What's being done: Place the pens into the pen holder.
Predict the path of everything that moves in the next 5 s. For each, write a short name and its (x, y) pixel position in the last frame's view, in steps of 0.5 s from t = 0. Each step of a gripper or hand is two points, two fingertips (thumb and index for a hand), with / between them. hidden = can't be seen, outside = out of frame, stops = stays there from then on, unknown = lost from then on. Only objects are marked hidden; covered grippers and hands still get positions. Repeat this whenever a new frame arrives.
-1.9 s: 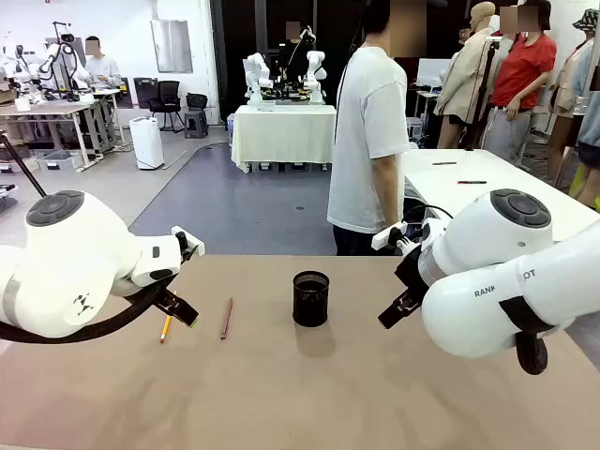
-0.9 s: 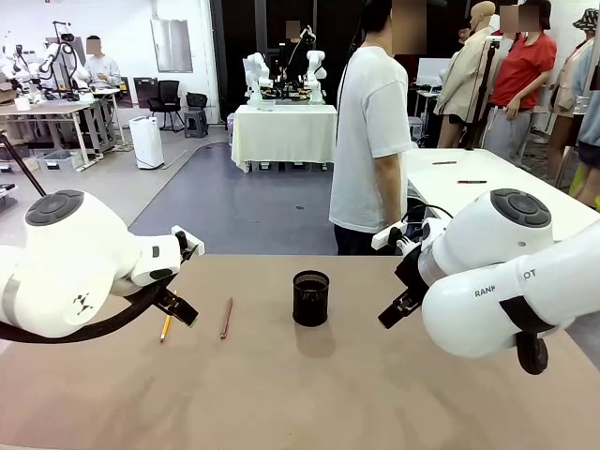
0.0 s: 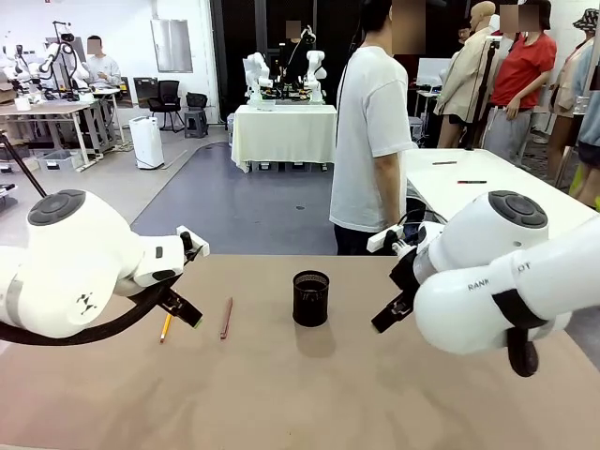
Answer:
robot's left gripper: (195, 324)/(166, 303) (212, 303)/(190, 275) (213, 277)/(198, 244) (215, 280)/(200, 247) (210, 288)/(197, 256) (188, 280)/(180, 256) (171, 233)/(160, 213) (157, 230)/(147, 208) stops
robot's right gripper: (407, 307)/(377, 328) (383, 302)/(359, 320) (414, 254)/(393, 269) (420, 248)/(400, 264) (420, 250)/(399, 266) (441, 237)/(422, 252) (477, 207)/(465, 221) (492, 194)/(483, 206) (496, 195)/(487, 208) stops

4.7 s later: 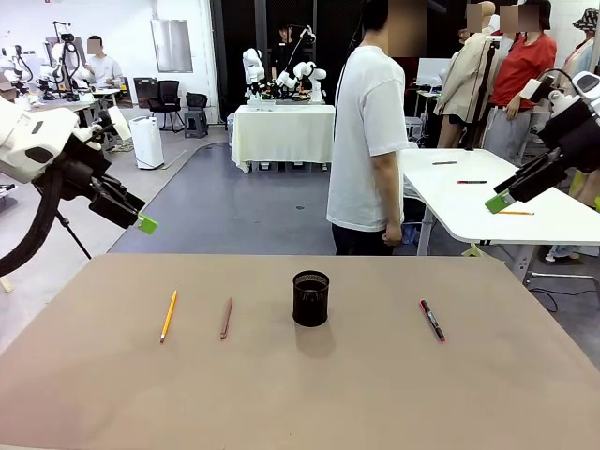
brown pen: (444, 163) (444, 163) (444, 163) (444, 163) (444, 163) (444, 163) (433, 152) (421, 153) (421, 161) (426, 168) (425, 170)
hand on the left: (399, 242)/(393, 245) (400, 242)/(394, 245) (402, 242)/(395, 245) (402, 242)/(395, 245) (396, 243)/(388, 245) (387, 241)/(380, 244) (408, 208)/(404, 215) (420, 167)/(419, 176) (422, 161)/(421, 169) (429, 166)/(427, 173) (430, 168)/(428, 174)
hand on the right: outside outside outside outside (422, 156)/(425, 160) (440, 162)/(447, 162) (430, 151)/(434, 152) (417, 151)/(420, 155) (417, 155)/(421, 161) (436, 163)/(443, 168) (457, 172)/(466, 175)
robot's right gripper: (497, 196)/(488, 208) (497, 196)/(488, 208) (493, 198)/(484, 210) (477, 206)/(462, 216) (464, 243)/(433, 250) (467, 263)/(434, 266) (463, 262)/(429, 265) (453, 296)/(418, 300) (447, 312)/(411, 314) (445, 313)/(410, 314) (438, 318)/(419, 318)

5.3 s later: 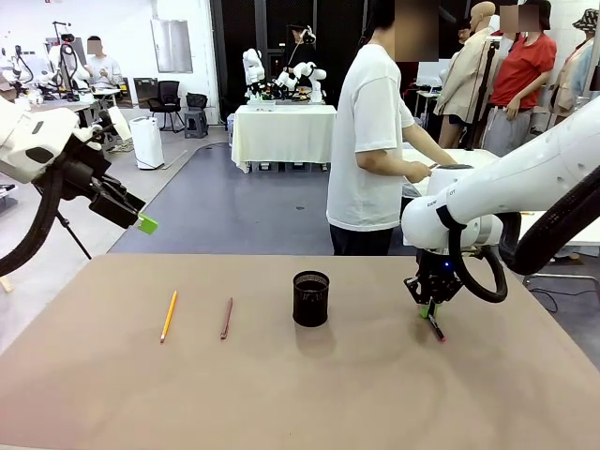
black marker with red ends: (432, 321) (408, 291) (371, 246) (347, 221) (337, 216) (325, 214) (308, 235) (304, 254) (307, 272) (309, 291) (307, 292)
brown pen: (427, 170) hidden hidden hidden hidden hidden hidden hidden hidden (410, 143) (405, 149)
short yellow pencil: hidden hidden (512, 213) (512, 213) (512, 213) (512, 213) hidden (406, 145) (405, 145) (404, 145) hidden
hand on the left: (429, 169)/(427, 175) (432, 157)/(432, 164) (425, 152)/(427, 160) (440, 167)/(440, 174) (474, 192)/(469, 198) (492, 203)/(486, 209) (439, 160)/(439, 167) (411, 142)/(416, 148) (411, 142)/(417, 148) (412, 142)/(419, 147) (406, 147)/(411, 153)
hand on the right: (461, 176)/(470, 179) outside (421, 150)/(427, 155) outside outside outside outside outside outside (405, 145)/(411, 151) (400, 151)/(405, 157)
robot's right gripper: (432, 317)/(423, 317) (412, 302)/(408, 301) (368, 234)/(365, 233) (333, 195)/(332, 196) (334, 197)/(333, 198) (320, 207)/(319, 208) (303, 228)/(302, 229) (298, 247)/(298, 248) (302, 263)/(301, 265) (308, 259)/(304, 268) (318, 250)/(314, 262)

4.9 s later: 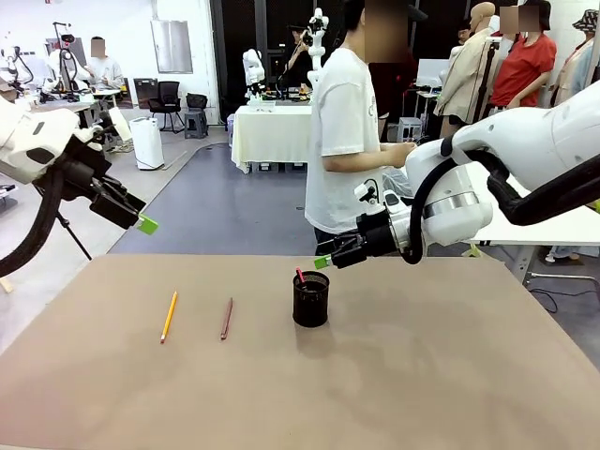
brown pen: (412, 145) (376, 162) (352, 166) (322, 221) (305, 265) (307, 287) stops
black marker with red ends: hidden hidden (367, 185) (389, 193) (398, 198) (384, 197) (368, 195) (325, 237) (305, 280) (307, 289) (307, 289)
short yellow pencil: hidden (380, 161) (365, 182) (389, 191) (399, 196) (384, 194) (374, 194) (401, 195) (398, 195) (377, 198) (346, 199)
hand on the left: (412, 144)/(417, 150) (382, 157)/(385, 165) (342, 152)/(348, 158) (316, 198)/(317, 208) (307, 216)/(308, 228) (330, 196)/(335, 203) (358, 185)/(361, 191) (322, 221)/(321, 231) (338, 209)/(336, 222) (366, 187)/(366, 198) (340, 187)/(343, 195)
hand on the right: (405, 147)/(411, 153) (381, 166)/(384, 172) (364, 176)/(358, 184) (384, 185)/(380, 194) (392, 190)/(389, 200) (379, 190)/(376, 200) (371, 193)/(365, 202) (392, 194)/(389, 206) (391, 193)/(387, 204) (372, 194)/(366, 207) (377, 198)/(387, 207)
robot's left gripper: (153, 228)/(143, 206) (153, 228)/(143, 206) (153, 228)/(143, 206) (153, 228)/(143, 206) (153, 228)/(143, 206) (153, 228)/(143, 206) (153, 228)/(143, 206) (153, 228)/(143, 206) (153, 228)/(143, 206) (158, 233)/(145, 211) (152, 243)/(125, 226)
robot's right gripper: (317, 251)/(313, 264) (323, 244)/(320, 256) (357, 229)/(361, 242) (406, 208)/(417, 221) (448, 189)/(460, 204) (469, 177)/(476, 193) stops

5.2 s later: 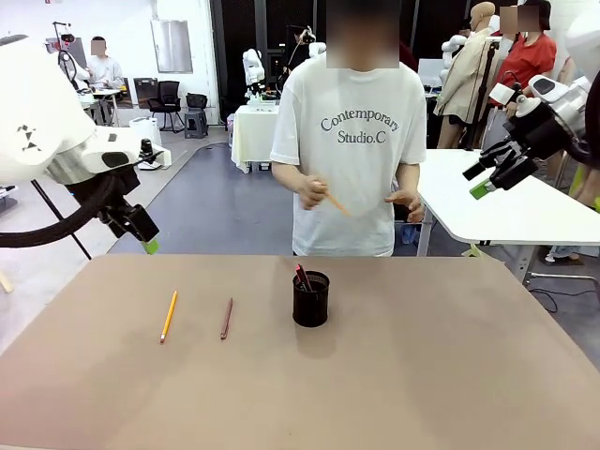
short yellow pencil: (331, 198) (320, 246) (308, 294) stops
hand on the left: (322, 185)/(326, 193) (317, 195)/(322, 205) (312, 204)/(317, 217) outside outside outside outside outside outside outside outside
hand on the right: (385, 200)/(407, 206) (388, 207)/(401, 214) (390, 215)/(396, 222) outside outside outside outside outside outside outside outside
robot's left gripper: (153, 250)/(123, 234) (155, 250)/(125, 234) (155, 250)/(125, 234) (151, 271)/(112, 263) (164, 274)/(122, 267) (165, 275)/(123, 268) (169, 276)/(128, 270) (186, 296)/(148, 293) (189, 304)/(152, 304) stops

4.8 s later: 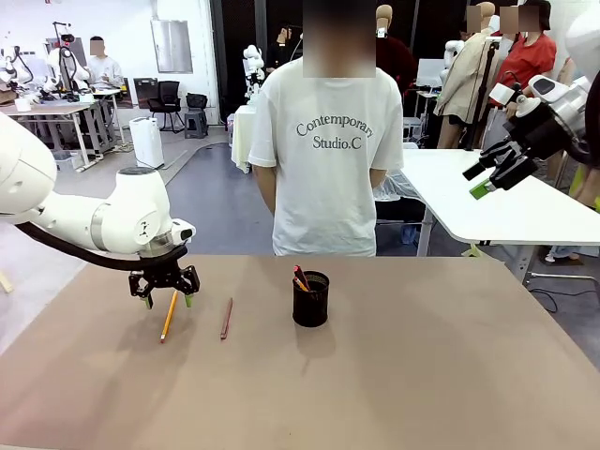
long yellow pencil: (169, 317) (169, 317) (168, 317) (167, 317) (178, 313) (192, 281) (201, 257) (206, 248) (207, 245) (250, 216) (303, 216)
robot's left gripper: (188, 306)/(151, 307) (187, 309)/(153, 310) (177, 310)/(162, 310) (171, 311)/(168, 311) (184, 306)/(181, 306) (203, 263)/(201, 264) (210, 252)/(209, 252) (212, 237)/(212, 237) (212, 238)/(212, 237) (249, 209)/(249, 207) (306, 212)/(305, 209)

